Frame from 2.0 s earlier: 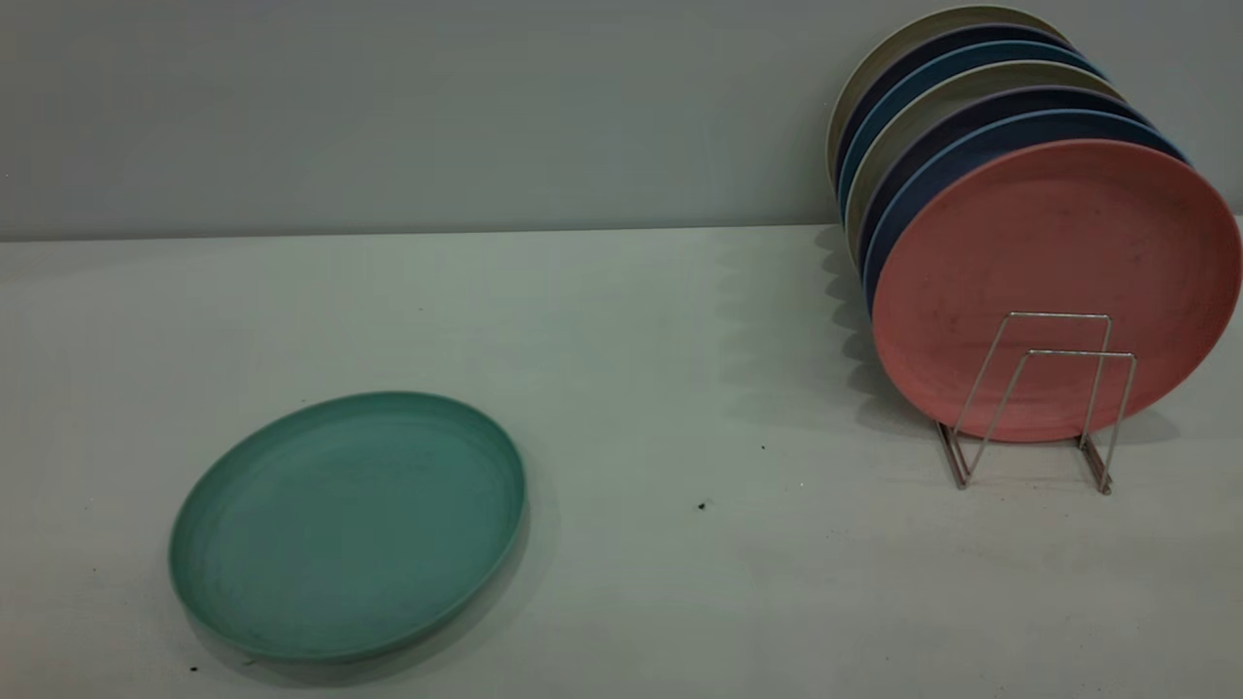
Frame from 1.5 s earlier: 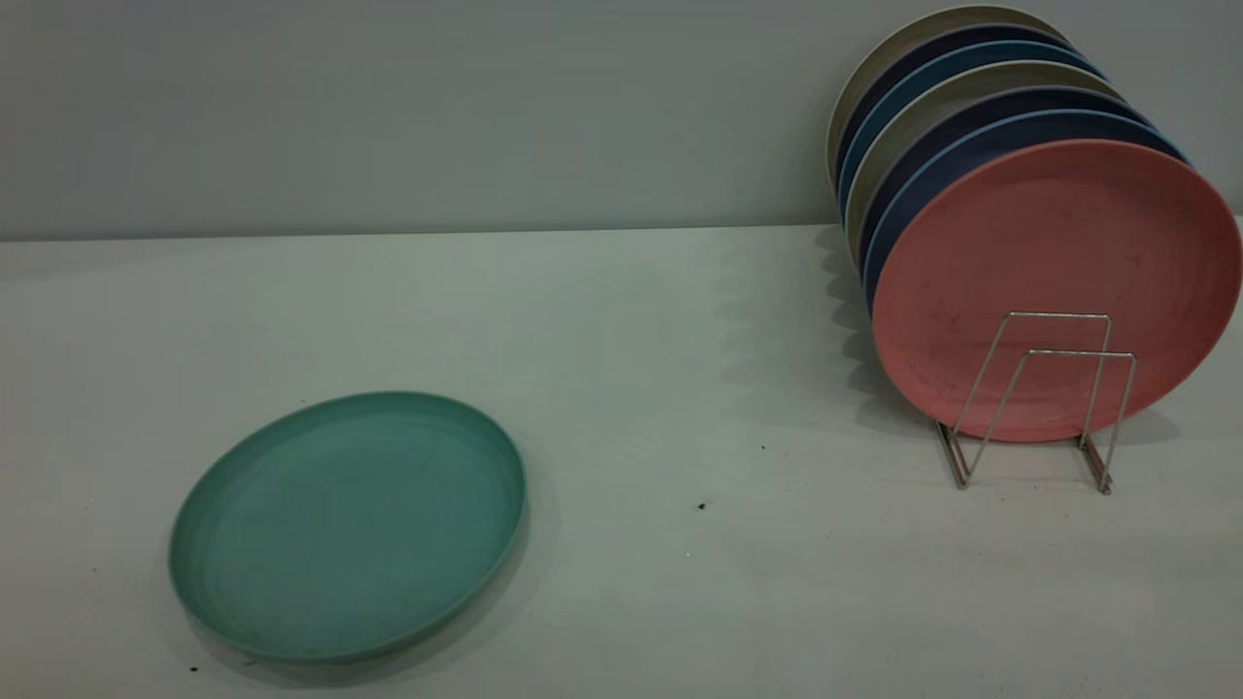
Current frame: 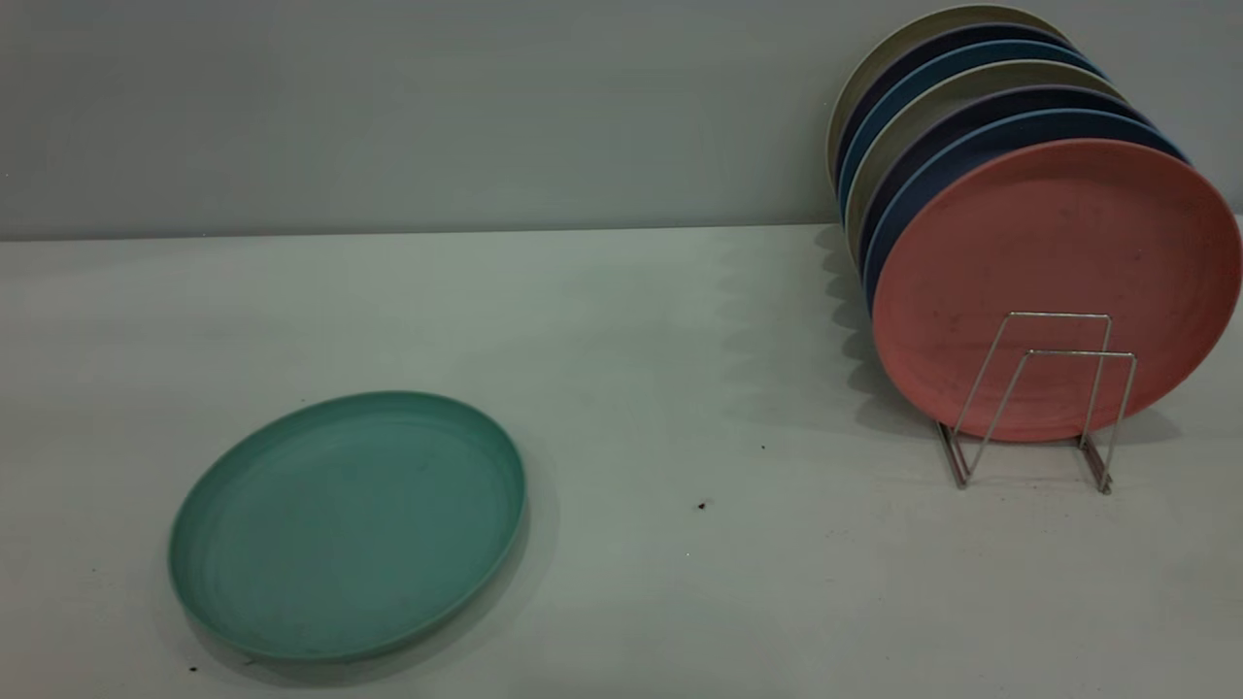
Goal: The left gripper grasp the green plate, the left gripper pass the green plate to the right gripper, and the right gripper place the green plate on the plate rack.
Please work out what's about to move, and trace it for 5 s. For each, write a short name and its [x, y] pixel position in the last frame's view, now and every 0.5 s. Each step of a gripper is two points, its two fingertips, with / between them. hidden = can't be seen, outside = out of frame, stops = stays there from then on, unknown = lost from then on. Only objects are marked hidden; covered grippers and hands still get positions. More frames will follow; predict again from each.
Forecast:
green plate: [348, 526] [348, 526] [348, 526] [348, 526] [348, 526] [365, 526] [452, 405] [522, 374] [573, 378] [608, 349] [617, 340]
robot's left gripper: outside outside outside/[87, 355] [83, 522]/[172, 503] [180, 548]/[252, 522] [222, 555]/[229, 552] [303, 418]/[305, 417] [385, 391]/[387, 390] [432, 387]/[434, 386] [458, 375]/[462, 372] [410, 352]/[455, 312]
robot's right gripper: outside [1094, 65]/[1166, 79] [667, 368]/[744, 379] [615, 368]/[688, 380] [617, 358]/[690, 369] [620, 363]/[694, 377] [752, 337]/[813, 368] [679, 284]/[730, 330] [696, 303]/[734, 334] [707, 318]/[722, 330] [725, 315]/[736, 322]

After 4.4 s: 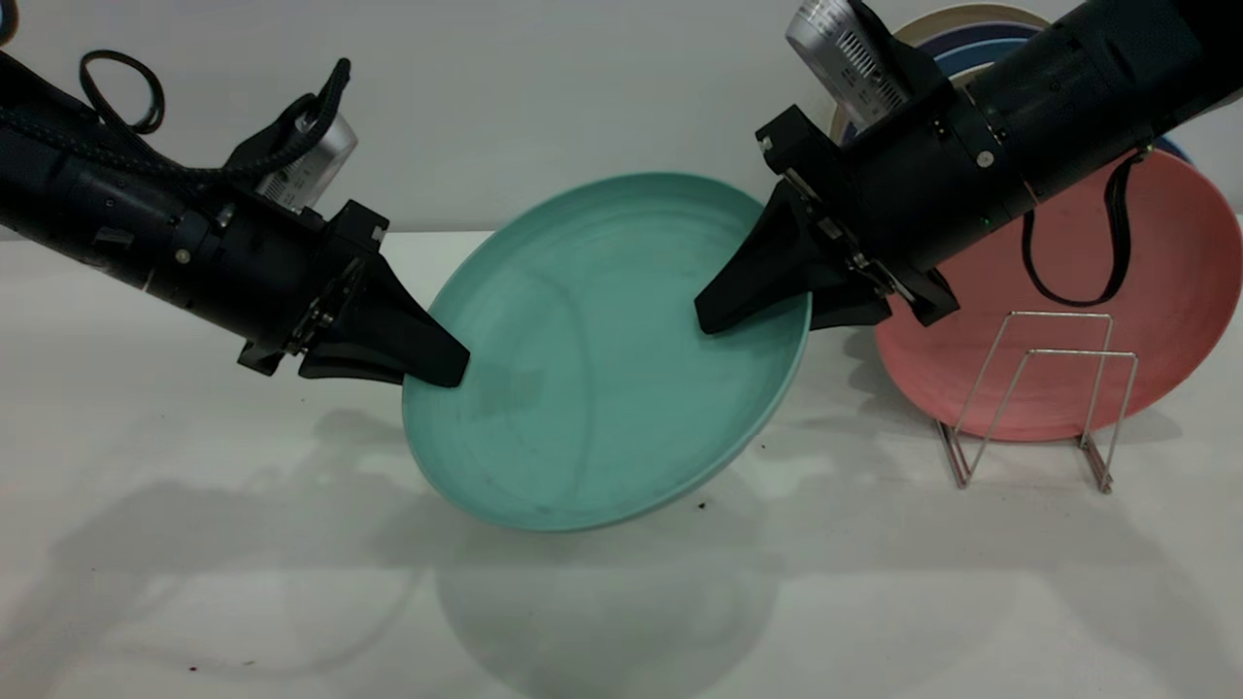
green plate: [606, 351] [615, 343] [623, 334] [845, 200] [1041, 135] [1085, 152] [1074, 200] [1057, 217] [1057, 291] [1074, 326] [1074, 326]
robot's left gripper: [460, 374]/[461, 373] [435, 380]/[473, 350] [365, 270]/[398, 227] [320, 251]/[351, 215] [320, 252]/[351, 215] [320, 253]/[351, 215] [320, 253]/[351, 215] [320, 253]/[351, 215] [322, 253]/[352, 214] [239, 57]/outside outside
robot's right gripper: [706, 316]/[722, 328] [713, 318]/[725, 326] [736, 315]/[746, 322] [884, 95]/[888, 86] [1121, 7]/outside [1157, 45]/[1157, 30] [1136, 114]/[1135, 100] [1117, 120]/[1118, 101] [1121, 143]/[1120, 97] outside outside

